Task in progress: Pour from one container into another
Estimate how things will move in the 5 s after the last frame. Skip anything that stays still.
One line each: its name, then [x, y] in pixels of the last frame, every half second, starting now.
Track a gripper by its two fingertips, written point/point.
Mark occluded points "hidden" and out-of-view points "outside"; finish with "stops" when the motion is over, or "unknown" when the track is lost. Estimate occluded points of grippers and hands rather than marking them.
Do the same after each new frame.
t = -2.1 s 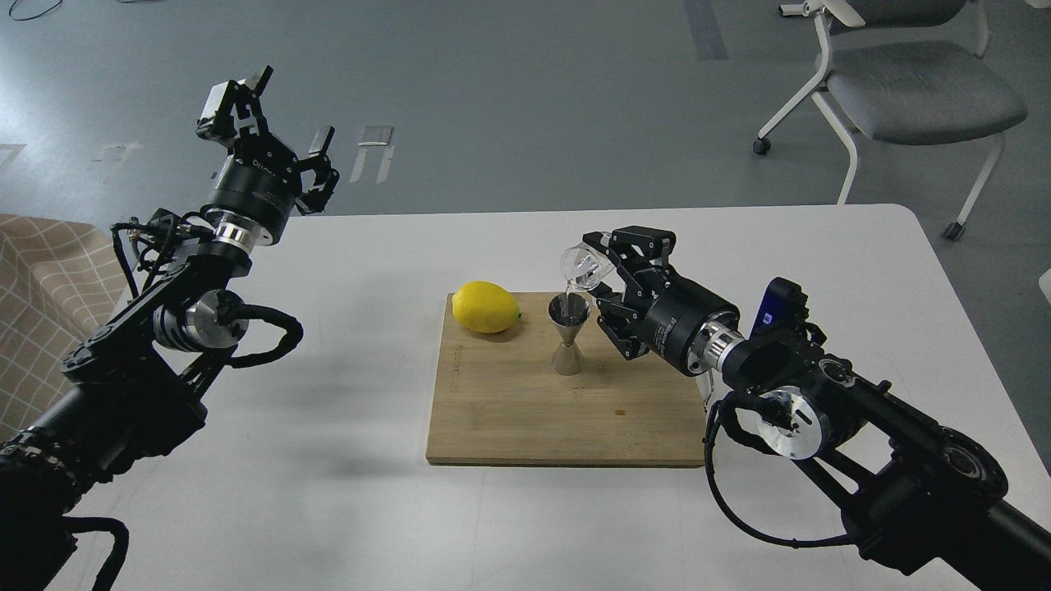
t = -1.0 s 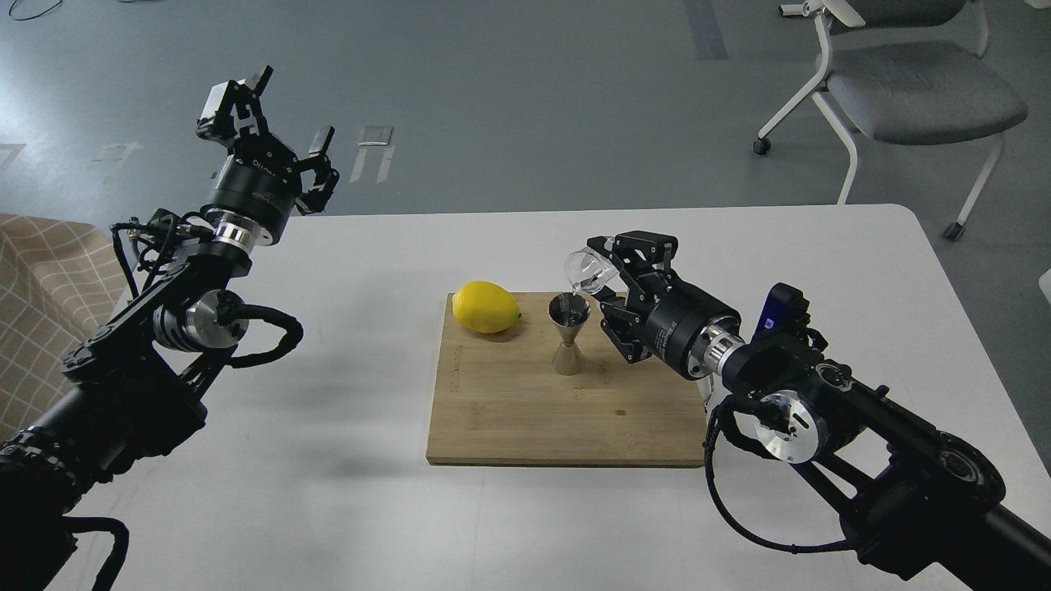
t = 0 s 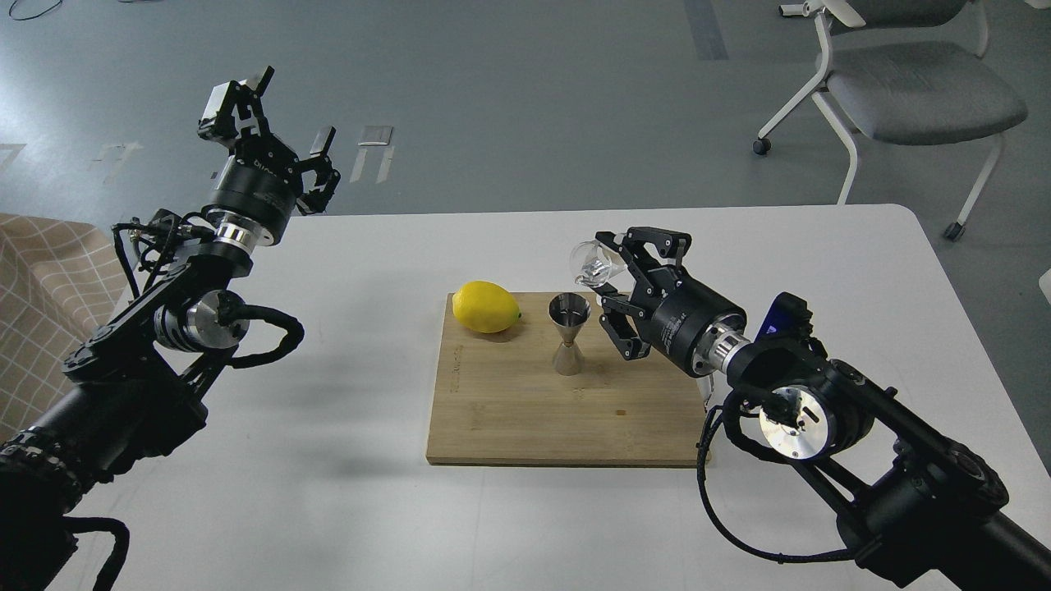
small clear glass cup: [598, 263] [596, 263] [600, 261] [622, 249] [651, 243] [701, 240] [750, 246] [790, 260] [801, 279] [801, 303] [801, 314]
robot's right gripper: [602, 239]/[589, 274] [600, 241]/[585, 276] [601, 240]/[585, 275] [629, 227]/[608, 261] [655, 224]/[626, 254] [709, 225]/[674, 248] [762, 237]/[723, 252] [799, 254]/[759, 265] [814, 273]/[772, 281] [819, 294]/[777, 300] [820, 301]/[778, 307]

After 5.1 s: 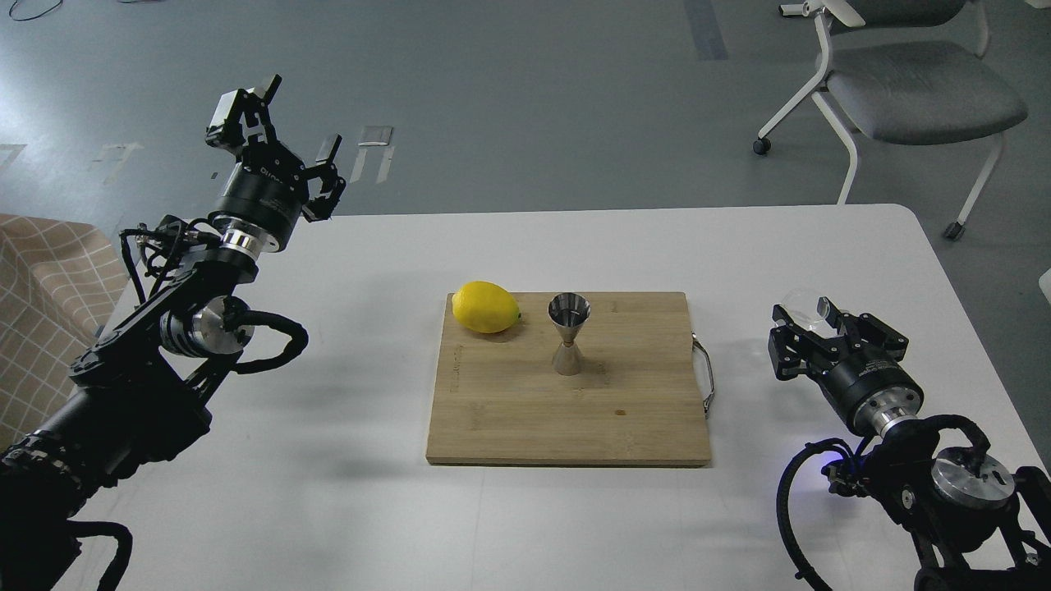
robot's left gripper: [274, 80]/[331, 134] [273, 80]/[330, 134] [273, 80]/[330, 134] [273, 80]/[330, 134] [273, 80]/[330, 134] [273, 80]/[330, 134] [274, 80]/[332, 133] [283, 71]/[343, 126] [290, 54]/[355, 111] [308, 45]/[369, 105] [305, 41]/[366, 101]
robot's right gripper: [820, 304]/[778, 310] [820, 316]/[779, 321] [821, 322]/[780, 327] [823, 324]/[779, 329] [835, 330]/[772, 337] [859, 314]/[790, 323] [910, 226]/[826, 257] [913, 122]/[819, 170] [833, 66]/[747, 126] [798, 58]/[716, 114] [760, 22]/[685, 88]

